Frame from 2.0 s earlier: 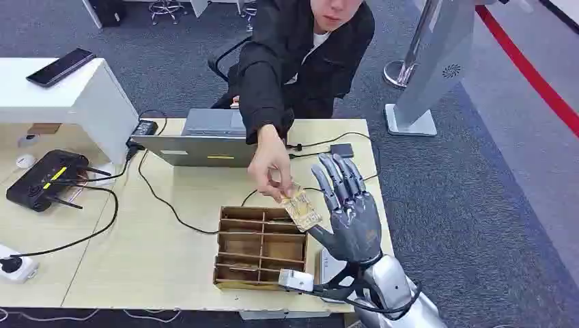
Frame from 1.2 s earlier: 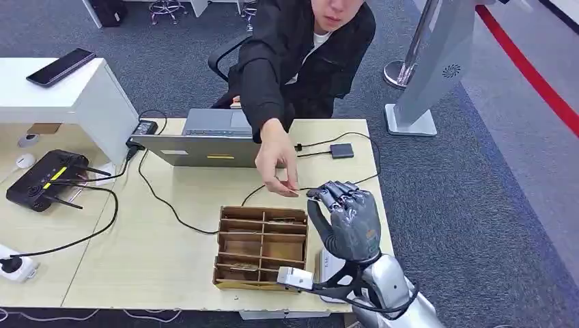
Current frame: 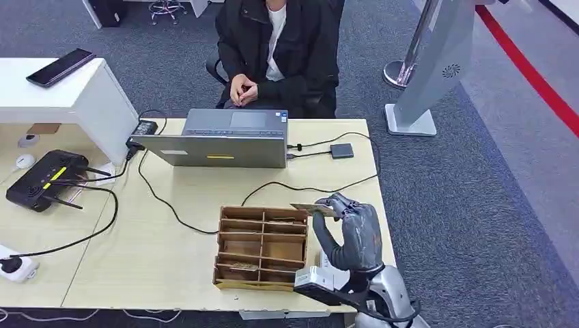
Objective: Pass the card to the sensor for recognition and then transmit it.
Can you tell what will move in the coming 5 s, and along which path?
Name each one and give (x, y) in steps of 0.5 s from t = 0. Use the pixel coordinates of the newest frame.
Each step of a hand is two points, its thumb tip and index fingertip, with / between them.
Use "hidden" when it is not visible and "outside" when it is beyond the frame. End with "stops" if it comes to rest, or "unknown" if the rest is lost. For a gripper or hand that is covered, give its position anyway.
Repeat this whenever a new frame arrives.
yellow patterned card: (314, 209) (324, 223) (329, 230) (335, 238) (339, 245) (339, 248) (344, 250) (347, 256) (351, 258) (354, 259) (357, 260)
robot hand: (318, 214)/(317, 203) (328, 227)/(329, 215) (333, 234)/(335, 222) (337, 241)/(340, 230) (340, 248)/(345, 236) (341, 252)/(350, 238) (345, 254)/(355, 239) (349, 260)/(358, 244) (352, 262)/(357, 246) (355, 265)/(357, 248) (357, 266)/(358, 249)
human hand on the left: (252, 85)/(241, 102) (249, 82)/(236, 94) (260, 83)/(252, 96) (271, 83)/(268, 97) (280, 84)/(280, 98) (276, 86)/(274, 99) (276, 87)/(273, 98) (277, 86)/(274, 96) stops
human hand on the right: (244, 87)/(241, 100) (241, 89)/(232, 96) (255, 88)/(249, 96) (270, 88)/(266, 97) (280, 88)/(278, 98) (275, 91)/(273, 99) (273, 91)/(271, 98) (272, 89)/(271, 97) stops

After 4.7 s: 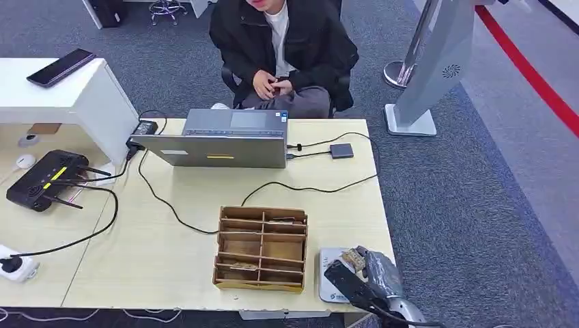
yellow patterned card: (356, 260) (357, 259) (359, 259) (362, 258) (368, 255) (371, 248) (374, 240) (366, 224) (353, 207) (339, 190) (311, 172)
robot hand: (356, 266)/(356, 249) (358, 266)/(359, 249) (361, 265)/(362, 248) (365, 265)/(366, 246) (371, 262)/(371, 243) (372, 253)/(378, 237) (374, 244)/(385, 231) (368, 227)/(377, 216) (356, 211)/(362, 200) (345, 194)/(346, 183) (314, 176)/(315, 165)
human hand on the left: (275, 80)/(272, 95) (280, 82)/(275, 96) (281, 83)/(275, 97) (278, 82)/(273, 98) (277, 83)/(271, 99) (276, 84)/(271, 96) (274, 84)/(272, 93) (278, 94)/(273, 104) (296, 114)/(289, 129) (313, 134)/(305, 154) (300, 153)/(295, 174)
human hand on the right: (272, 85)/(274, 94) (276, 87)/(275, 96) (278, 88)/(277, 97) (279, 87)/(278, 96) (278, 86)/(276, 96) (277, 85)/(275, 94) (275, 84)/(275, 92) (279, 87)/(278, 94) (288, 86)/(286, 95) (297, 86)/(293, 95) (296, 90)/(294, 97)

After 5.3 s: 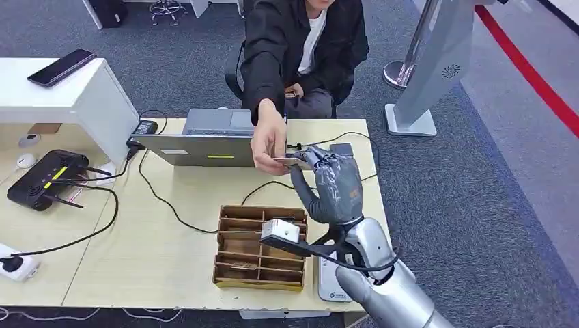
yellow patterned card: (293, 163) (278, 80) (276, 84) (274, 88) (272, 91) (272, 91) (273, 89) (274, 88) (275, 86) (276, 84) (277, 81)
robot hand: (295, 168)/(294, 156) (268, 195)/(289, 129) (277, 218)/(296, 141) (285, 241)/(303, 153) (296, 262)/(305, 168) (313, 271)/(288, 196) (293, 280)/(285, 196) (269, 283)/(285, 191) (266, 269)/(279, 192) (265, 257)/(273, 192) (269, 248)/(267, 191)
human hand on the left: (281, 158)/(283, 169) (263, 71)/(266, 81) (262, 77)/(262, 86) (261, 83)/(259, 90) (260, 88)/(256, 94) (263, 88)/(258, 94) (270, 80)/(262, 91) (276, 72)/(267, 87) (275, 74)/(270, 86) (274, 76)/(272, 87) (272, 78)/(273, 90)
human hand on the right: (286, 90)/(289, 97) (291, 87)/(280, 95) (285, 87)/(278, 95) (278, 87)/(276, 95) (272, 87)/(274, 95) (272, 86)/(273, 94) (275, 86)/(275, 95) (278, 84)/(276, 96) (277, 79)/(278, 95) (277, 75)/(278, 94) (280, 74)/(276, 93)

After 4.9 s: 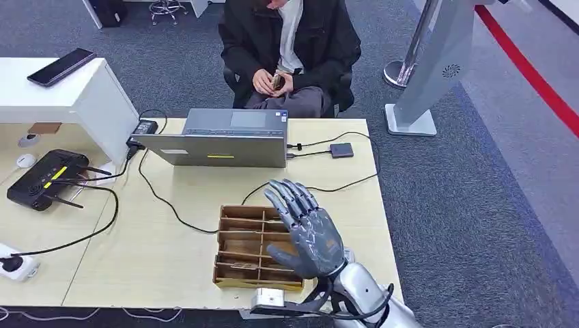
robot hand: (268, 248)/(266, 191) (273, 245)/(269, 191) (278, 244)/(271, 190) (276, 240)/(268, 187) (275, 237)/(266, 185) (276, 236)/(266, 188) (277, 236)/(267, 189) (277, 235)/(269, 200) (277, 235)/(270, 206) (278, 233)/(271, 214) (277, 229)/(274, 219)

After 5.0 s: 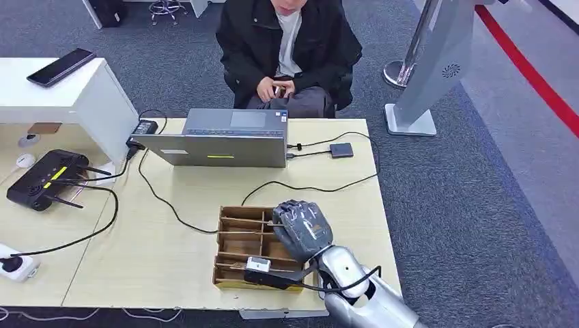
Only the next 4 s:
yellow patterned card: (279, 224) (274, 219) (263, 209) (257, 198) (259, 178) (265, 145) (271, 112) (277, 91) (281, 87)
robot hand: (277, 229)/(274, 219) (269, 223)/(267, 213) (268, 218)/(266, 208) (269, 212)/(267, 202) (269, 203)/(268, 187) (266, 194)/(267, 162) (263, 185)/(265, 136) (255, 194)/(267, 130) (242, 222)/(274, 148)
human hand on the left: (278, 84)/(273, 97) (278, 84)/(273, 97) (276, 76)/(270, 93) (275, 82)/(268, 97) (275, 97)/(266, 106) (273, 95)/(265, 106) (272, 94)/(265, 106) (274, 89)/(269, 102) (280, 83)/(278, 94)

